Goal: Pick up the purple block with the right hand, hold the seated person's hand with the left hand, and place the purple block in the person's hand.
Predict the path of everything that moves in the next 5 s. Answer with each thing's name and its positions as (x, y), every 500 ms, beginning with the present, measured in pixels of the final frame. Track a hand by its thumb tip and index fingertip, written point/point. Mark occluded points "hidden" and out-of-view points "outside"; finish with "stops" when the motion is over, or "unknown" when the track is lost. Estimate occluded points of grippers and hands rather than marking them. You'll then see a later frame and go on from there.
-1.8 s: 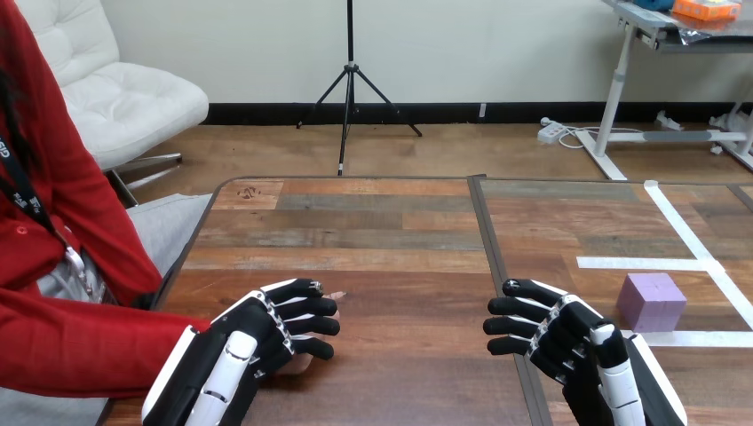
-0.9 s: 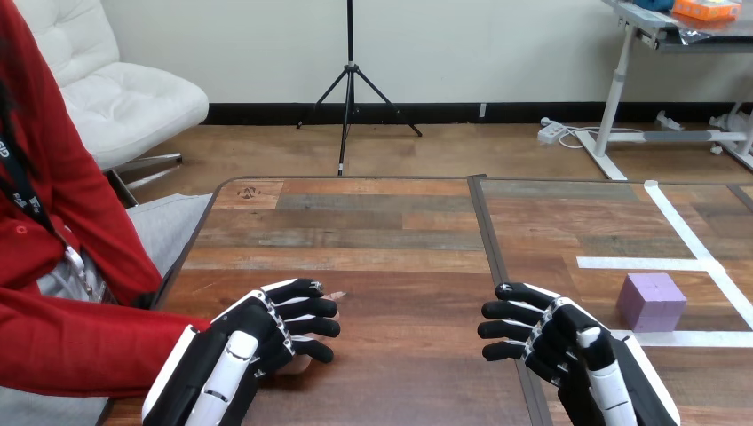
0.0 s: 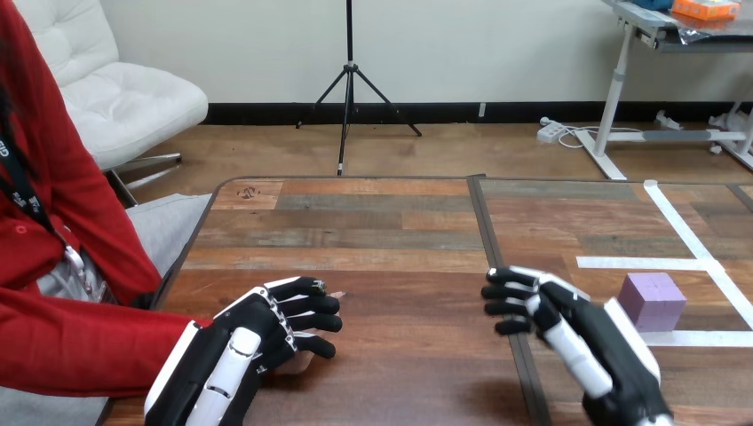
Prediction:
left robot hand: (258, 308)/(324, 285) (259, 309)/(324, 290) (259, 302)/(326, 285) (261, 296)/(328, 280) (264, 291)/(331, 277) stops
right robot hand: (532, 301)/(488, 275) (529, 264)/(508, 241) (549, 225)/(544, 202) (570, 198)/(585, 166) (579, 192)/(611, 152) (582, 223)/(625, 178) (586, 261)/(633, 209) (591, 299)/(638, 241) (596, 317)/(643, 259) (601, 324)/(647, 265) (605, 330)/(644, 267)

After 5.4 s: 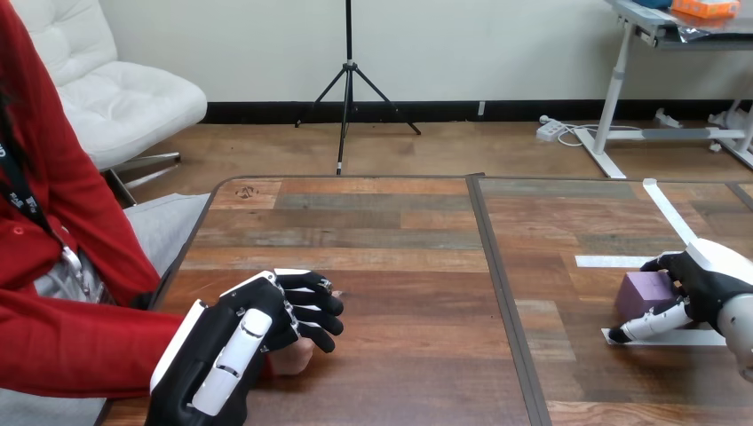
purple block: (647, 302) (646, 303) (643, 308) (643, 313) (646, 316) (647, 317) (643, 314) (631, 302) (618, 290) (606, 272) (598, 258)
left robot hand: (268, 293)/(329, 282) (267, 292)/(329, 282) (266, 291)/(328, 282) (264, 291)/(328, 283) (263, 290)/(327, 284) (263, 290)/(326, 285) (268, 293)/(323, 282) (289, 305)/(309, 260) (311, 318)/(296, 238) (314, 327)/(288, 221) (311, 339)/(284, 219)
right robot hand: (609, 335)/(641, 269) (616, 339)/(639, 273) (616, 338)/(636, 278) (613, 339)/(639, 282) (612, 340)/(642, 285) (611, 340)/(641, 286) (606, 337)/(636, 282) (595, 325)/(622, 269) (583, 314)/(608, 256) (572, 300)/(595, 240) (564, 287)/(585, 227)

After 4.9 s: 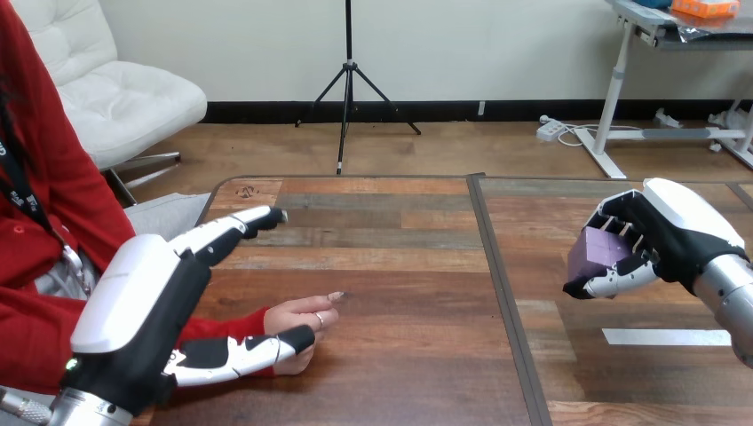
purple block: (599, 259) (593, 253) (592, 253) (593, 255) (594, 252) (594, 251) (594, 253) (593, 255) (591, 252) (592, 245) (592, 245)
left robot hand: (313, 335)/(285, 215) (305, 353)/(284, 234) (296, 384)/(287, 267) (277, 394)/(279, 290) (261, 394)/(271, 294) (252, 390)/(263, 292) (250, 390)/(262, 293) (250, 396)/(265, 296) (257, 398)/(273, 297) (262, 398)/(281, 300) (262, 395)/(286, 297)
right robot hand: (565, 288)/(586, 228) (559, 284)/(579, 224) (558, 284)/(576, 224) (559, 286)/(577, 226) (560, 283)/(580, 223) (560, 283)/(580, 222) (560, 284)/(579, 224) (559, 286)/(578, 226) (557, 283)/(575, 222) (557, 277)/(576, 216) (557, 277)/(576, 216)
person's hand: (344, 294)/(333, 318) (344, 294)/(333, 318) (345, 294)/(334, 318) (344, 295)/(333, 319) (344, 295)/(333, 319) (344, 295)/(334, 319) (348, 299)/(337, 322) (354, 305)/(342, 326) (365, 314)/(349, 334) (372, 320)/(355, 338) (377, 325)/(360, 342)

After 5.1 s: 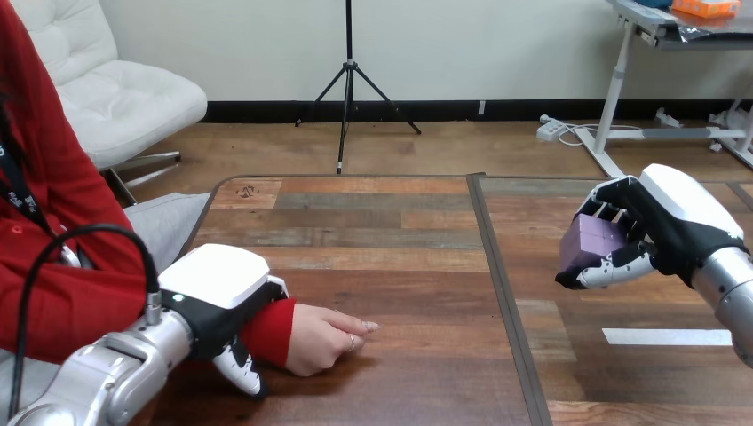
purple block: (592, 246) (591, 247) (593, 245) (596, 243) (597, 242) (597, 242) (596, 242) (579, 243) (559, 243) (537, 238) (511, 233)
left robot hand: (262, 394)/(287, 297) (258, 388)/(287, 294) (255, 384)/(281, 296) (253, 380)/(274, 297) (254, 377)/(269, 297) (257, 373)/(265, 297) (260, 368)/(261, 295) (271, 357)/(266, 284) (284, 344)/(274, 272) (297, 335)/(283, 263) (308, 329)/(293, 257)
right robot hand: (557, 278)/(575, 217) (557, 280)/(574, 219) (558, 278)/(577, 216) (559, 275)/(580, 213) (560, 274)/(581, 212) (559, 273)/(581, 211) (558, 272)/(581, 211) (542, 272)/(565, 213) (522, 273)/(547, 213) (501, 269)/(525, 209) (475, 262)/(498, 203)
person's hand: (378, 326)/(361, 342) (380, 328)/(364, 345) (382, 329)/(366, 345) (384, 329)/(368, 345) (383, 326)/(367, 342) (379, 319)/(365, 337) (375, 311)/(364, 330) (381, 292)/(381, 313) (389, 273)/(401, 297) (398, 255)/(425, 287) (404, 241)/(443, 284)

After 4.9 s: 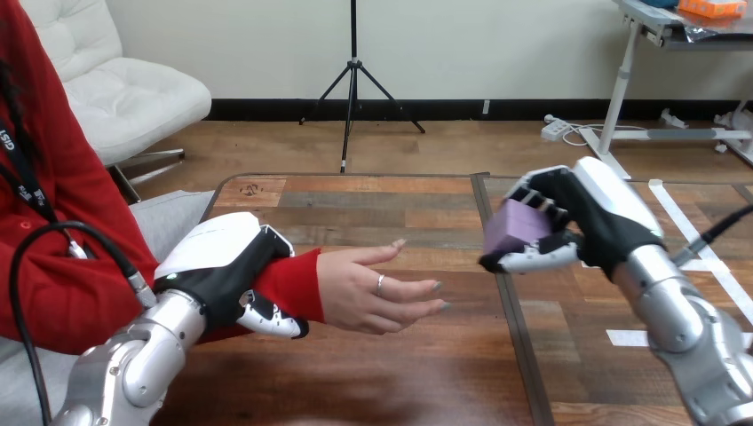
purple block: (516, 232) (491, 237) (473, 242) (451, 238) (427, 237) (415, 232) (413, 228) (412, 228) (412, 228) (412, 227) (415, 217)
left robot hand: (307, 330)/(292, 258) (313, 327)/(296, 255) (316, 327)/(300, 254) (320, 325)/(305, 252) (327, 320)/(311, 248) (329, 317)/(313, 246) (329, 314)/(312, 243) (328, 310)/(310, 239) (328, 306)/(310, 235) (331, 304)/(314, 232) (364, 291)/(347, 211)
right robot hand: (480, 261)/(504, 202) (455, 267)/(476, 207) (445, 278)/(456, 214) (421, 275)/(434, 209) (402, 267)/(407, 209) (398, 260)/(393, 207) (397, 258)/(389, 205) (395, 258)/(387, 205) (394, 258)/(385, 205) (393, 258)/(384, 207) (407, 259)/(384, 197)
person's hand: (405, 242)/(440, 285) (404, 238)/(453, 280) (402, 260)/(466, 278) (409, 254)/(466, 255) (410, 242)/(471, 235) (406, 233)/(455, 220) (403, 230)/(443, 217) (401, 228)/(439, 220) (400, 227)/(437, 222) (400, 226)/(437, 221) (398, 209)/(437, 206)

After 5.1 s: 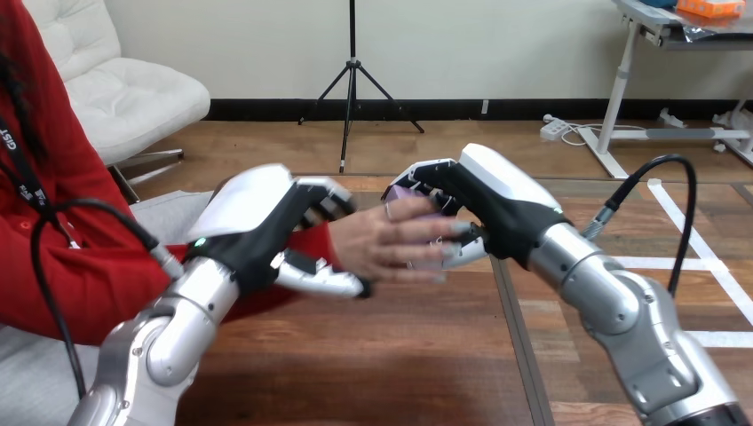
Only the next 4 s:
purple block: (415, 215) (421, 207) (416, 217) (392, 240) (324, 266) (268, 285) (258, 282) stops
left robot hand: (371, 288)/(353, 207) (420, 244)/(389, 153) (437, 220)/(408, 133) (435, 222)/(407, 139) (418, 233)/(395, 154) (394, 243)/(380, 168) (345, 251)/(351, 181) (302, 281)/(333, 225) (261, 317)/(318, 278)
right robot hand: (409, 259)/(384, 195) (401, 248)/(385, 182) (401, 233)/(389, 168) (415, 220)/(389, 187) (438, 234)/(414, 203) (463, 249)/(438, 216) (495, 262)/(464, 218) (547, 286)/(490, 241) (604, 313)/(515, 268)
person's hand: (398, 206)/(437, 202) (399, 193)/(442, 175) (397, 188)/(433, 149) (371, 212)/(405, 217) (306, 249)/(343, 257) (253, 278)/(292, 290) (245, 273)/(290, 290) (239, 275)/(287, 292) (234, 279)/(285, 294)

